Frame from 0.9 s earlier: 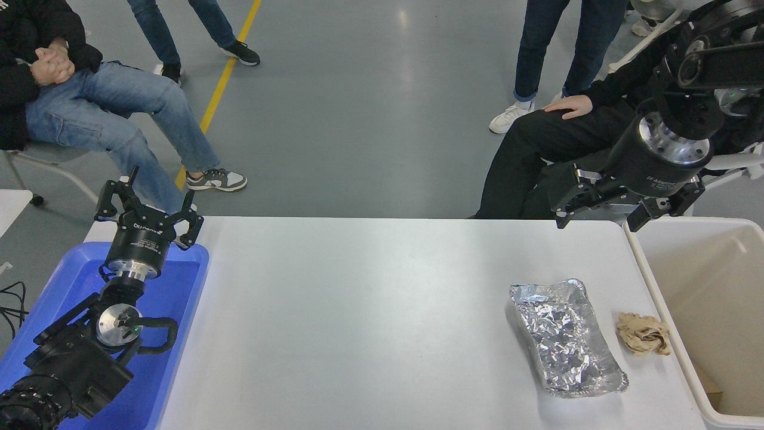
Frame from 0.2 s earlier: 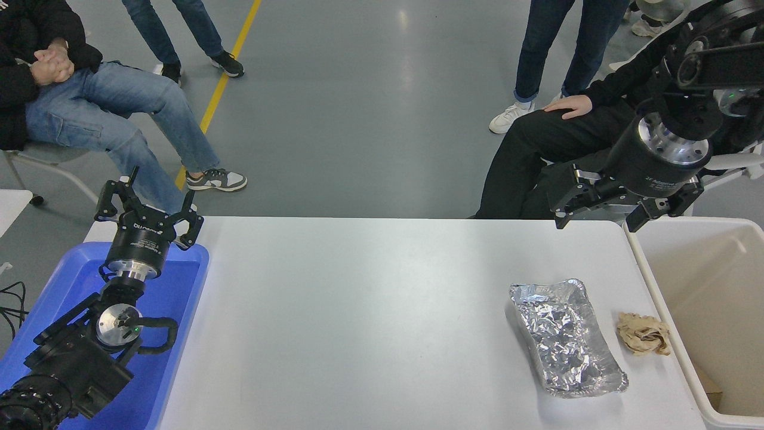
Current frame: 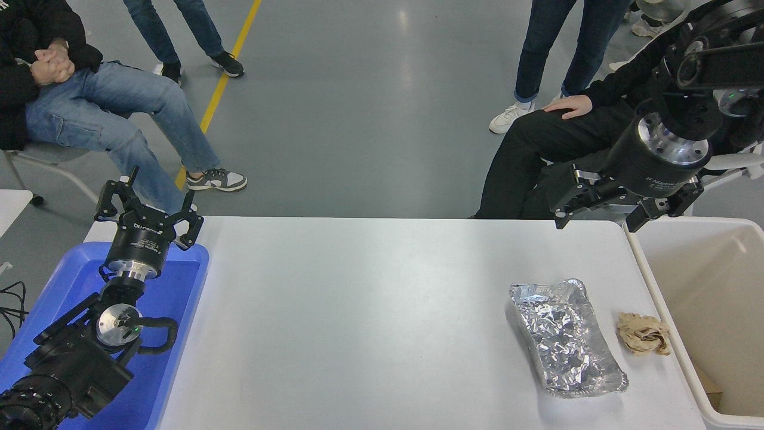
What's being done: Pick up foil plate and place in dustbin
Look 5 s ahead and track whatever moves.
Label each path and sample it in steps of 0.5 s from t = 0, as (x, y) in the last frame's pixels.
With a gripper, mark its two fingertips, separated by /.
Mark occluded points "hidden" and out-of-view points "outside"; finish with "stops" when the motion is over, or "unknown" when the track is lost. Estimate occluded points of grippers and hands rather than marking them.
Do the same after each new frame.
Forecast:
silver foil tray: (566, 338) (566, 338) (566, 338) (566, 338) (566, 338) (566, 338) (566, 338) (566, 331) (559, 329) (547, 285) (560, 219)
robot's right gripper: (564, 222)/(630, 225) (570, 221)/(637, 227) (574, 230)/(641, 237) (585, 265)/(638, 274) (582, 312)/(628, 314) (579, 335)/(622, 337) (591, 342)/(610, 342) (594, 349)/(594, 349) (591, 346)/(591, 346) (582, 304)/(582, 304) (601, 239)/(601, 239)

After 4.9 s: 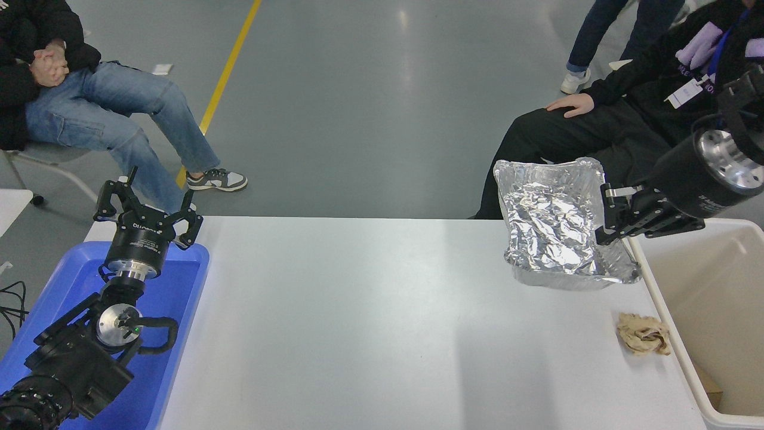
silver foil tray: (557, 223) (582, 187) (681, 192) (727, 245) (763, 292) (761, 302) (757, 306) hidden hidden hidden hidden
robot's right gripper: (597, 246)/(597, 246) (624, 202)/(624, 202) (723, 211)/(723, 211) outside outside outside outside outside (756, 249)/outside (647, 237)/(707, 262) (581, 220)/(649, 230)

